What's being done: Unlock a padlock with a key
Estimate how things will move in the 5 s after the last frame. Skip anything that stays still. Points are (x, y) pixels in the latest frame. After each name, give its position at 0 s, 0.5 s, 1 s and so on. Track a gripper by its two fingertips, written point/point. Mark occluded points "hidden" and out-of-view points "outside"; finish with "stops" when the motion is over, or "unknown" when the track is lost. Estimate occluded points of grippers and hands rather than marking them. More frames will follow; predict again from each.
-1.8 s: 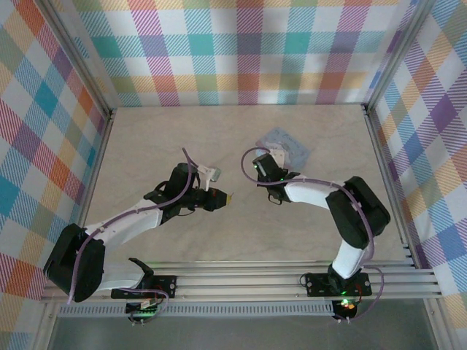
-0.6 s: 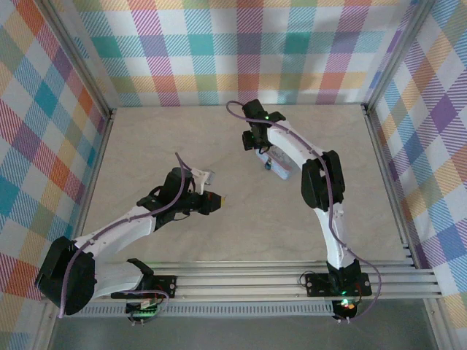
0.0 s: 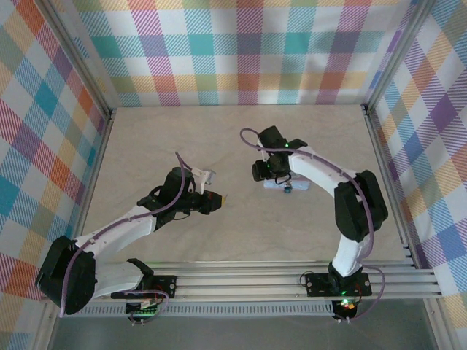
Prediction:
light blue cartoon tin box: (288, 170) (288, 170) (288, 170) (288, 170) (287, 168) (287, 164) (285, 167) (280, 177) (271, 182) (269, 182) (267, 183)
small metal key: (225, 197) (233, 201) (237, 203) (237, 203) (237, 203) (233, 203) (231, 203) (236, 210) (247, 206) (253, 202) (257, 200)
robot's left gripper: (224, 198)/(224, 198) (232, 203)/(232, 203) (236, 205)/(236, 205) (236, 205)/(236, 205) (235, 204)/(235, 204) (232, 205)/(232, 205) (229, 206)/(229, 206) (234, 211)/(234, 211) (246, 207)/(246, 207) (253, 204)/(253, 204) (257, 201)/(257, 201)
robot's right gripper: (259, 172)/(272, 169) (273, 183)/(288, 185) (276, 187)/(290, 191) (282, 186)/(294, 188) (282, 182)/(293, 184) (282, 181)/(289, 182) (280, 183)/(286, 183) (270, 194)/(275, 195) (265, 192)/(269, 194) (259, 191)/(264, 193) (258, 191)/(263, 193)

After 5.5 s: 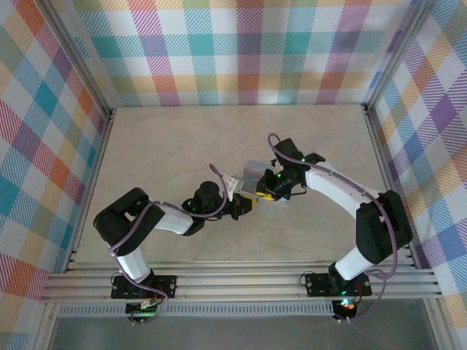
small metal key: (258, 199) (258, 199) (258, 200) (257, 199) (258, 198) (257, 204) (256, 207) stops
robot's right gripper: (259, 190)/(263, 193) (258, 191)/(263, 193) (258, 192)/(263, 194) (258, 193)/(262, 195) (257, 192)/(261, 194) (258, 198)/(262, 200) (259, 202)/(263, 205) (261, 203)/(271, 209) (261, 198)/(271, 207) (255, 193)/(264, 202) (255, 195)/(263, 202)

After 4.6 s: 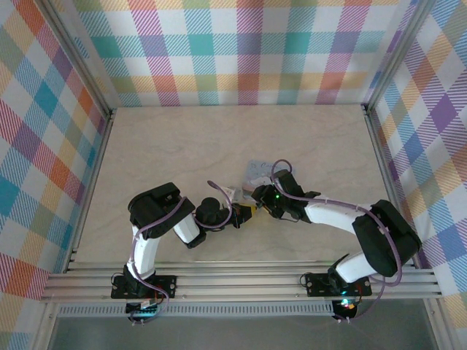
small metal key: (257, 209) (257, 210) (257, 211) (258, 212) (258, 214) (258, 213) (258, 213) (259, 212) (260, 213) (264, 216) (264, 215)
robot's left gripper: (256, 207)/(256, 207) (256, 207)/(256, 207) (256, 209)/(256, 209) (249, 203)/(255, 205) (246, 212)/(250, 212) (253, 213)/(256, 212) (257, 211)/(260, 210) (260, 210)/(260, 210) (262, 212)/(262, 212) stops
robot's right gripper: (255, 193)/(264, 202) (255, 196)/(263, 203) (258, 199)/(262, 202) (262, 202)/(265, 205) (262, 201)/(265, 204) (262, 201)/(265, 204) (262, 201)/(265, 204) (262, 201)/(265, 204) (263, 203)/(265, 206) (263, 207)/(267, 210) (259, 201)/(271, 210)

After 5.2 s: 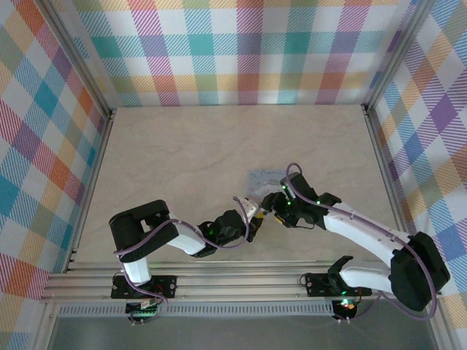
small metal key: (263, 214) (263, 215) (262, 216) (262, 216) (263, 217) (268, 222) (271, 221) hidden hidden hidden (234, 202)
robot's left gripper: (264, 214)/(264, 214) (263, 216)/(263, 216) (262, 216)/(262, 216) (262, 216)/(262, 216) (261, 216)/(261, 216) (255, 208)/(262, 214) (249, 210)/(255, 215) (243, 210)/(249, 215) (239, 209)/(246, 214) (211, 193)/(237, 204) (164, 196)/(194, 199)
robot's right gripper: (264, 203)/(276, 212) (263, 205)/(272, 213) (262, 209)/(265, 212) (261, 208)/(265, 212) (263, 209)/(263, 210) (275, 215)/(276, 215) (277, 210)/(277, 211) (281, 205)/(282, 205) (289, 198)/(289, 198) (280, 195)/(281, 196) (216, 187)/(217, 187)

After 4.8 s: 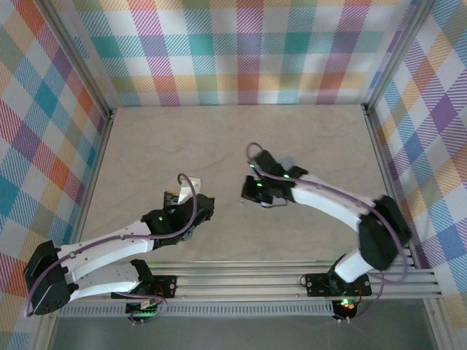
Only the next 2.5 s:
small metal key: (242, 202) (224, 201) (206, 200) (195, 199) stops
robot's left gripper: (177, 191)/(206, 195) (152, 202)/(182, 202) (153, 187)/(182, 187) (137, 167)/(164, 164) (137, 179)/(163, 175) (143, 175)/(168, 171)
robot's right gripper: (245, 191)/(246, 191) (196, 189)/(204, 189) (232, 150)/(259, 148) (319, 169)/(346, 174) (320, 170)/(345, 174) (317, 167)/(342, 171)

